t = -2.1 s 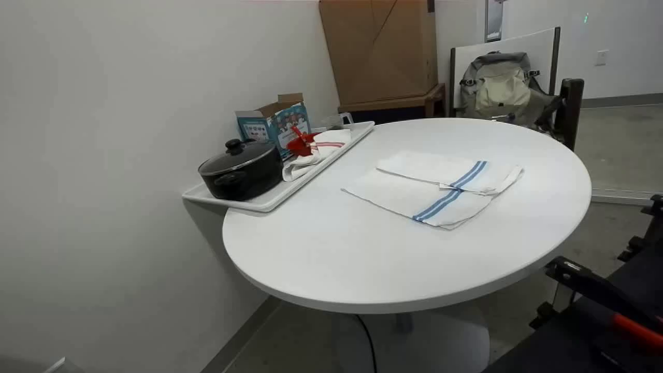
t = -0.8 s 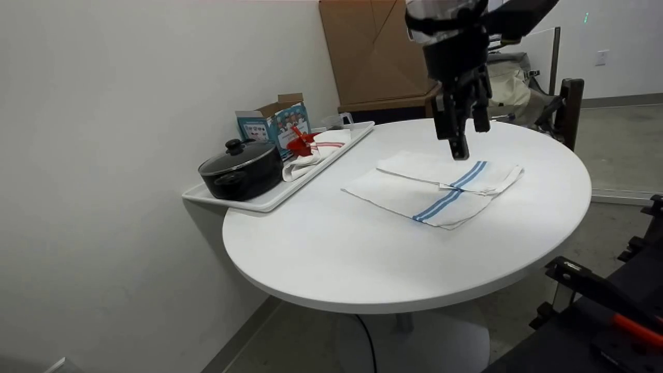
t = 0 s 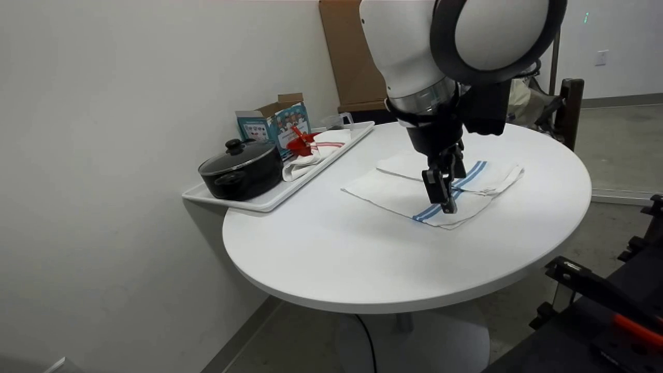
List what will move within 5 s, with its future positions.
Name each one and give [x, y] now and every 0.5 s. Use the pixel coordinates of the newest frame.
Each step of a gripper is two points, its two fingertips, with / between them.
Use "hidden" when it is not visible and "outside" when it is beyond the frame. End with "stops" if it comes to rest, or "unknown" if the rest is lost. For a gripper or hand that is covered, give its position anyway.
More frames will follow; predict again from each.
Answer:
white towel with blue stripes: [434, 188] [434, 188] [434, 188] [434, 192] [435, 195] [435, 195] [435, 190] [437, 177] [444, 167] [459, 162] [462, 158]
gripper: [458, 178]/[449, 211] [459, 190]/[450, 222] [453, 205]/[447, 227] [443, 207]/[436, 241] [437, 215]/[430, 247] [435, 225]/[432, 239] [435, 219]/[434, 223] [455, 172]/[453, 174] [465, 149]/[463, 151] [491, 145]/[488, 147] [497, 139]/[494, 140]

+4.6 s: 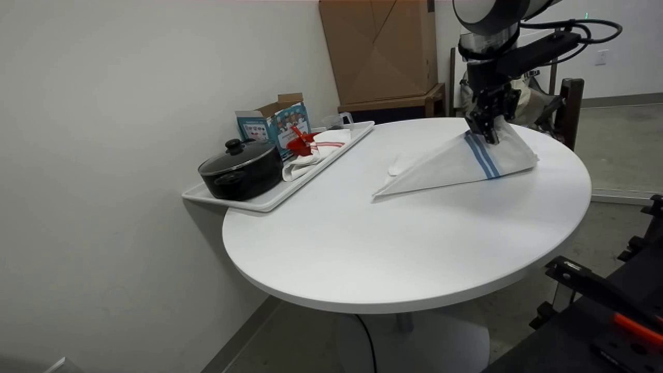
white towel with blue stripes: [462, 161] [462, 158] [455, 163] [447, 168] [448, 171] [493, 169] [501, 169] [502, 163] [501, 164] [498, 168] [497, 170]
gripper: [495, 143]/[492, 145] [494, 136]/[491, 138] [449, 134]/[447, 135] [402, 156]/[400, 158] [469, 151]/[466, 153] [548, 158]/[544, 158] [551, 166]/[547, 166] [536, 144]/[532, 145] [561, 137]/[541, 141] [569, 123]/[528, 131] [542, 76]/[500, 78]

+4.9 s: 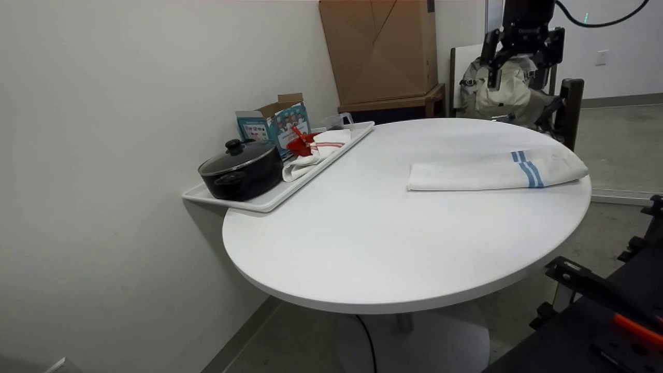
white towel with blue stripes: [497, 170] [497, 170] [497, 170] [497, 170] [497, 170] [499, 170] [508, 169] [518, 169] [523, 168] [522, 161] [511, 141]
gripper: [538, 90]/[498, 92] [578, 60]/[531, 61] [611, 81]/[560, 83] [630, 107]/[576, 110] [633, 124]/[581, 128] [610, 138]/[563, 142] [596, 161]/[552, 165] [588, 173]/[567, 175] [588, 172]/[584, 173] [578, 151]/[574, 151] [551, 94]/[547, 94]

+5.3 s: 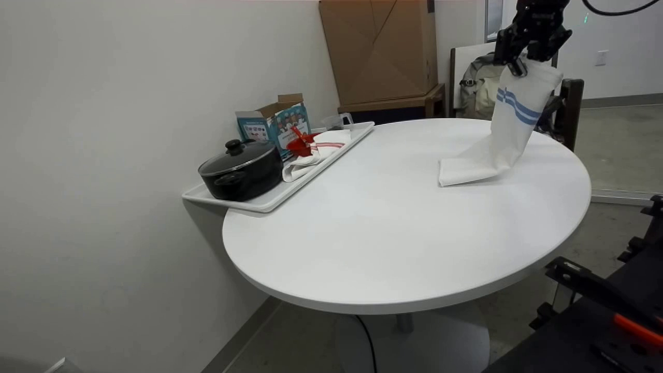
white towel with blue stripes: [504, 127] [494, 133] [491, 137] [477, 139] [460, 142] [448, 143] [446, 146] [443, 155] [442, 157] [442, 164] [428, 169]
gripper: [525, 87]/[522, 87] [512, 96]/[508, 96] [516, 101]/[513, 101] [498, 104]/[494, 104] [466, 101]/[463, 102] [459, 103]/[455, 103] [458, 102]/[454, 103] [448, 134]/[445, 135] [450, 136]/[446, 136] [453, 154]/[450, 154] [434, 172]/[431, 172]

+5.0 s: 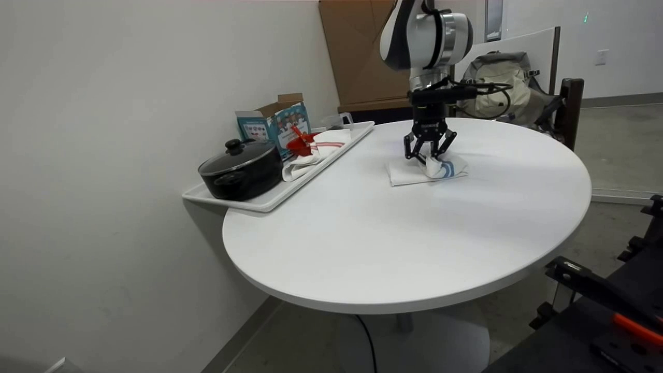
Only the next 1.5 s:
gripper: [434, 172]/[431, 172] [433, 170]/[415, 171] [434, 151]/[401, 153] [429, 98]/[395, 98]

